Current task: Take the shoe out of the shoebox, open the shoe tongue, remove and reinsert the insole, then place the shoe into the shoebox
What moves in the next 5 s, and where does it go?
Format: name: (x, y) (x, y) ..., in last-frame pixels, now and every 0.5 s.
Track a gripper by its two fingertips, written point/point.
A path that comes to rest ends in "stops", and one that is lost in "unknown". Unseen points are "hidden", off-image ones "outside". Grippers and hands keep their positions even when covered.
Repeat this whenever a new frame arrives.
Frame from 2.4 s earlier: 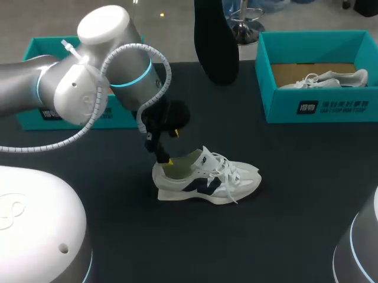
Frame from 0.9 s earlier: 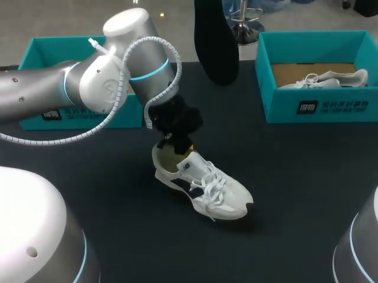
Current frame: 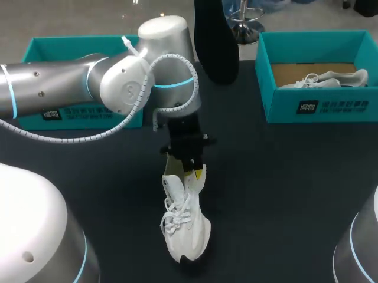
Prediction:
black and blue insole: (214, 29) (214, 29) (214, 29) (214, 29) (214, 29) (214, 29) (214, 31) (212, 39) (204, 51) (193, 63) (193, 67)
robot's left gripper: (196, 178)/(194, 179) (205, 178)/(201, 179) (217, 152)/(193, 165) (182, 127)/(159, 151) (159, 116)/(149, 148) (156, 107)/(158, 135) (166, 79)/(171, 102) (177, 76)/(180, 97) stops
robot's right gripper: outside outside outside outside outside outside outside outside outside (187, 14)/(188, 14) (188, 21)/(188, 21)

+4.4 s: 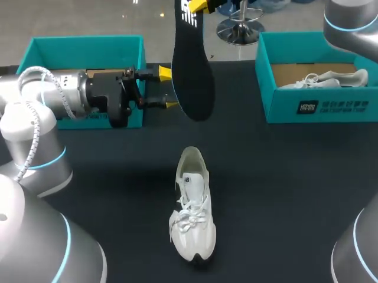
black and blue insole: (193, 62) (193, 66) (199, 63) (200, 61) (197, 62) (196, 62) (195, 68) (192, 80) (194, 84) stops
robot's left gripper: (176, 76)/(180, 97) (176, 76)/(180, 97) (169, 74)/(173, 95) (172, 74)/(177, 92) (190, 68)/(193, 85) (191, 74)/(192, 79) (191, 78)/(191, 80) (187, 85)/(187, 87) (189, 87)/(189, 88) stops
robot's right gripper: (189, 10)/(189, 11) (186, 20)/(186, 20) (197, 16)/(197, 17) (198, 13)/(198, 13) (194, 16)/(194, 16) (193, 17)/(194, 17) (192, 16)/(195, 23) (199, 10)/(217, 21) (195, 14)/(222, 18) (193, 26)/(222, 23) (192, 48)/(224, 40)

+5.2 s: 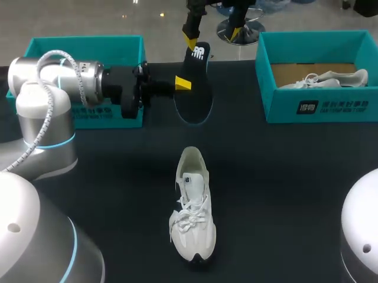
black and blue insole: (194, 85) (194, 85) (194, 85) (197, 91) (192, 93) (186, 93) (187, 95) (190, 96) (193, 91) (193, 93) (189, 84)
robot's left gripper: (190, 87)/(190, 89) (190, 87)/(190, 89) (189, 86)/(189, 88) (192, 89)/(192, 92) (185, 94)/(185, 96) (180, 92)/(180, 94) (182, 95)/(182, 97) (184, 91)/(184, 92) (187, 80)/(186, 80) (186, 81)/(185, 80) (182, 72)/(182, 70)
robot's right gripper: (192, 48)/(225, 39) (189, 40)/(224, 32) stops

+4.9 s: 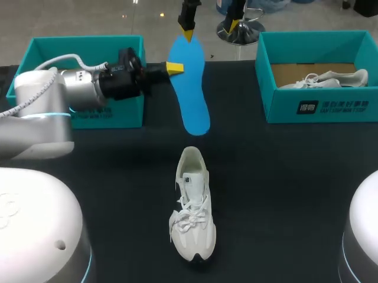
black and blue insole: (190, 84) (189, 86) (189, 85) (193, 71) (186, 74) (183, 79) (185, 80) (186, 84) (185, 89) (184, 90) (178, 88)
robot's left gripper: (183, 70)/(183, 69) (183, 73)/(183, 71) (183, 73)/(183, 71) (187, 56)/(187, 54) (182, 66)/(181, 65) (179, 70)/(179, 70) (179, 70)/(179, 70) (181, 80)/(180, 81) (180, 88)/(179, 90) (179, 90)/(178, 92) (175, 82)/(174, 84)

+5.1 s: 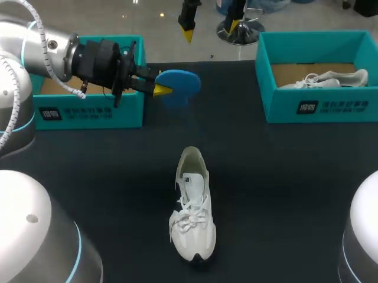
black and blue insole: (177, 88) (172, 102) (171, 108) (165, 93) (167, 94) (168, 85) (169, 78) (171, 74) (172, 71) stops
robot's left gripper: (172, 86)/(172, 89) (168, 100)/(167, 102) (167, 106)/(166, 108) (160, 90)/(160, 92) (163, 100)/(163, 101) (161, 92)/(161, 94) (168, 77)/(168, 78) stops
robot's right gripper: (189, 40)/(224, 32) (189, 40)/(224, 32) (189, 40)/(224, 32) (189, 40)/(224, 32) (189, 40)/(224, 32) (189, 40)/(224, 32) (189, 40)/(224, 32) (188, 40)/(223, 37) (203, 40)/(233, 50) (201, 50)/(220, 66) (199, 57)/(207, 71)

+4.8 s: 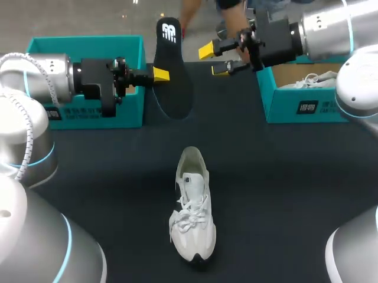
black and blue insole: (172, 71) (172, 71) (172, 70) (172, 70) (178, 71) (193, 75) (194, 73) stops
robot's left gripper: (168, 77)/(167, 78) (168, 77)/(167, 78) (168, 77)/(167, 78) (167, 77)/(167, 78) (169, 77)/(168, 80) (146, 80)/(141, 108) (142, 75)/(134, 109) (143, 75)/(133, 111) (124, 101)/(113, 133) (105, 124)/(94, 149) (94, 134)/(83, 160)
robot's right gripper: (200, 56)/(211, 70) (187, 62)/(194, 75) (171, 61)/(179, 74) (174, 71)/(175, 72) (178, 69)/(178, 70) (196, 79)/(197, 79) stops

